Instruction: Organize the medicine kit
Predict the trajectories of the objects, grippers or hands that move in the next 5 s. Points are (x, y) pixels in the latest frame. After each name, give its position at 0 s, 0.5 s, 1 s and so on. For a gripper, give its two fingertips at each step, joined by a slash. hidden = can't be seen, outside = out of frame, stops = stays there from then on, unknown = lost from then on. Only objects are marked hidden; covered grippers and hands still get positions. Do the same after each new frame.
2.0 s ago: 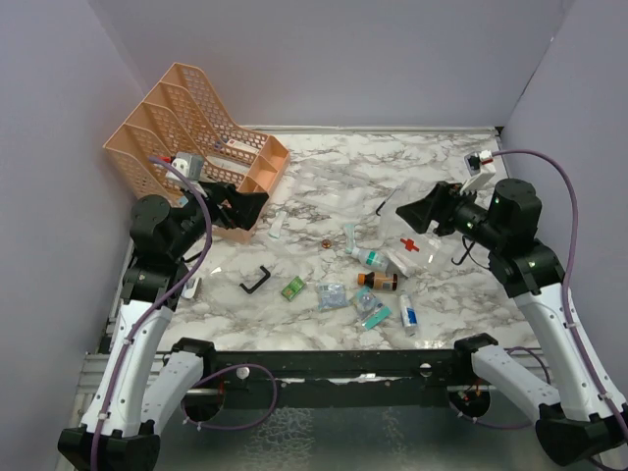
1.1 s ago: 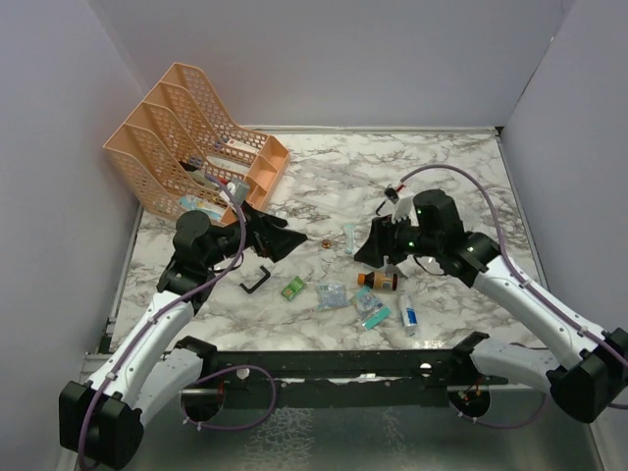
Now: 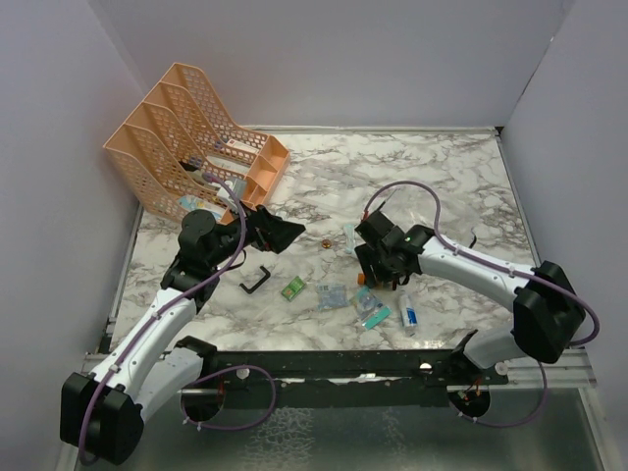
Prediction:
brown medicine bottle with orange cap: (378, 281) (369, 280) (361, 279) (354, 277) (352, 262) (370, 211) (430, 212) (431, 213) (417, 207) (408, 217) (403, 218)
clear first aid box with red cross: (420, 226) (420, 226) (420, 226) (420, 226) (420, 226) (420, 226) (422, 225) (430, 220) stops
robot's left gripper: (283, 218)/(304, 225) (284, 218)/(304, 225) (280, 220)/(303, 225) (276, 223)/(300, 227) (273, 226)/(298, 229) (263, 226)/(290, 232) (263, 227)/(291, 233) stops
robot's right gripper: (372, 281)/(395, 273) (370, 283)/(389, 276) (346, 276)/(360, 272) (341, 277)/(358, 271) (340, 270)/(352, 266) (362, 212)/(377, 214) (426, 210)/(439, 218) (428, 211)/(441, 217) (411, 206)/(423, 212) (401, 215)/(413, 222) (395, 214)/(410, 224)

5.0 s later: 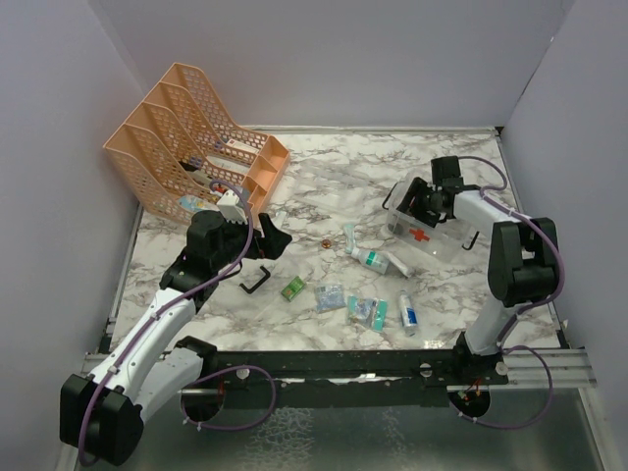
robot's right gripper: (395, 214)/(411, 224) (396, 209)/(411, 219) (403, 201)/(421, 206) (350, 255)/(364, 250) (361, 266)/(378, 258) (359, 265)/(383, 252) (360, 271)/(378, 258) (357, 266)/(371, 258) (355, 262)/(368, 256) (359, 244)/(372, 240) (385, 212)/(400, 214)

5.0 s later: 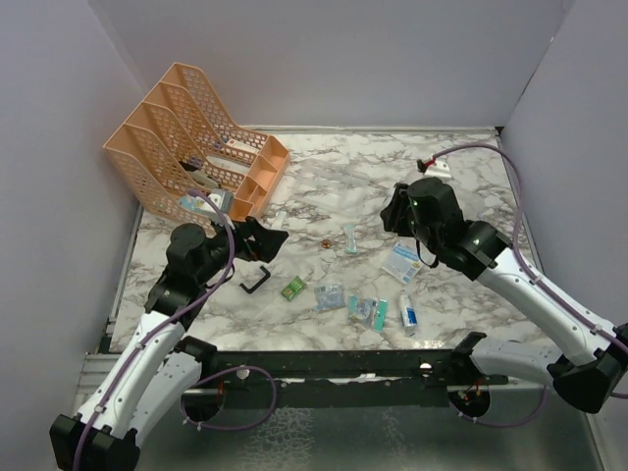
white bottle with teal label: hidden (432, 205) (428, 210) (421, 215) (415, 219) stops
robot's left gripper: (260, 225)/(287, 232) (268, 202)/(295, 209) (272, 201)/(299, 207) (272, 207)/(298, 211) (272, 207)/(297, 211) (270, 206)/(296, 210) (269, 205)/(295, 209) (267, 205)/(294, 209) (275, 211)/(300, 215) (282, 216)/(305, 220) (285, 218)/(308, 222)
robot's right gripper: (386, 212)/(401, 213) (426, 194)/(439, 200) (429, 200)/(441, 207) (421, 207)/(433, 214) (411, 214)/(421, 222) (409, 217)/(419, 225) (403, 219)/(418, 229) (409, 206)/(425, 216) (427, 216)/(444, 225) (418, 270)/(430, 280) (411, 270)/(421, 280)

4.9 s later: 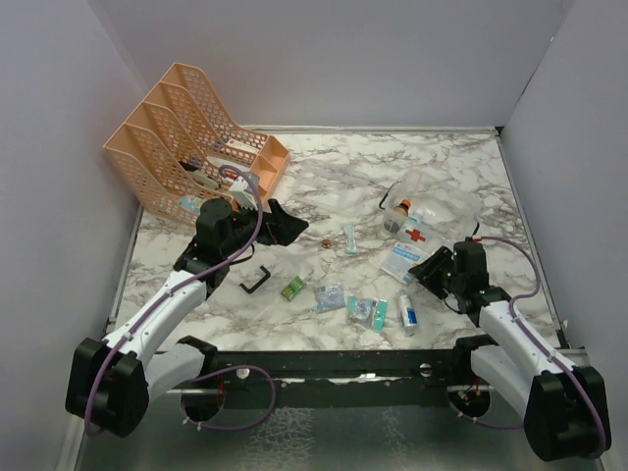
white and blue gauze packet: (404, 263) (404, 262) (403, 253) (376, 240) (358, 237) (357, 239) (360, 236) (365, 232) (398, 175) (436, 205) (441, 217)
robot's left gripper: (284, 218)/(307, 222) (285, 218)/(308, 222) (287, 220)/(310, 224) (322, 231)/(341, 235) (343, 229)/(350, 229) (347, 226)/(347, 227) (352, 220)/(352, 221) (346, 217)/(354, 222) (288, 206)/(316, 211) (279, 218)/(307, 223) (278, 218)/(306, 224)
robot's right gripper: (411, 270)/(421, 279) (412, 269)/(415, 272) (413, 258)/(414, 259) (388, 243)/(389, 243) (372, 238)/(373, 238) (372, 235)/(377, 229) (373, 237)/(375, 232) (375, 235)/(375, 234) (407, 182)/(409, 183) (443, 203)/(446, 204) (446, 222)/(448, 223)

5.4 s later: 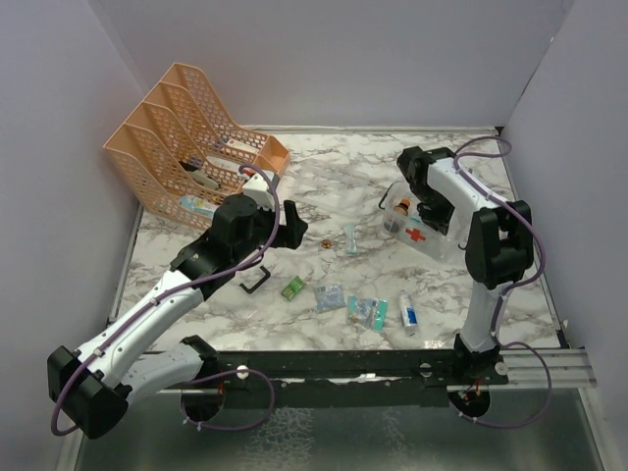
robot's left gripper: (278, 218)/(306, 224) (279, 219)/(307, 225) (280, 220)/(308, 226) (280, 220)/(308, 226) (281, 221)/(309, 227) (281, 221)/(309, 227) (281, 221)/(309, 227) (281, 221)/(309, 227) (281, 221)/(309, 227) (289, 225)/(316, 232) (323, 265)/(347, 276)
robot's right gripper: (443, 232)/(447, 234) (433, 232)/(449, 237) (427, 226)/(440, 231) (426, 227)/(436, 231) (425, 212)/(436, 216) (440, 218)/(448, 221) (440, 229)/(445, 231) (431, 236)/(436, 238) (434, 233)/(439, 236) (433, 208)/(442, 212) (400, 234)/(412, 236)

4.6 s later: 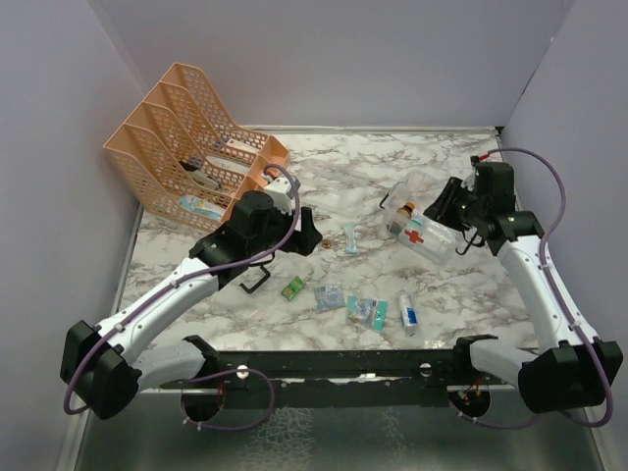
small clear zip bag of wipes: (330, 297) (330, 297) (330, 297) (329, 296) (329, 289) (333, 262) (339, 245) (344, 237) (354, 224) (400, 200) (442, 207)
robot's left gripper: (296, 228)/(322, 236) (330, 277)/(350, 286) (316, 286)/(330, 287) (315, 293)/(328, 294) (322, 289)/(325, 289) (326, 245)/(327, 246) (333, 230)/(334, 230) (336, 232)/(337, 232) (306, 224)/(322, 229) (288, 225)/(309, 231) (288, 231)/(308, 237)
robot's right gripper: (425, 212)/(434, 216) (397, 241)/(409, 243) (394, 250)/(405, 252) (394, 249)/(404, 250) (385, 256)/(396, 255) (356, 256)/(370, 254) (351, 238)/(359, 235) (349, 237)/(353, 236) (357, 225)/(359, 225) (405, 189)/(409, 190) (457, 200)/(461, 202)

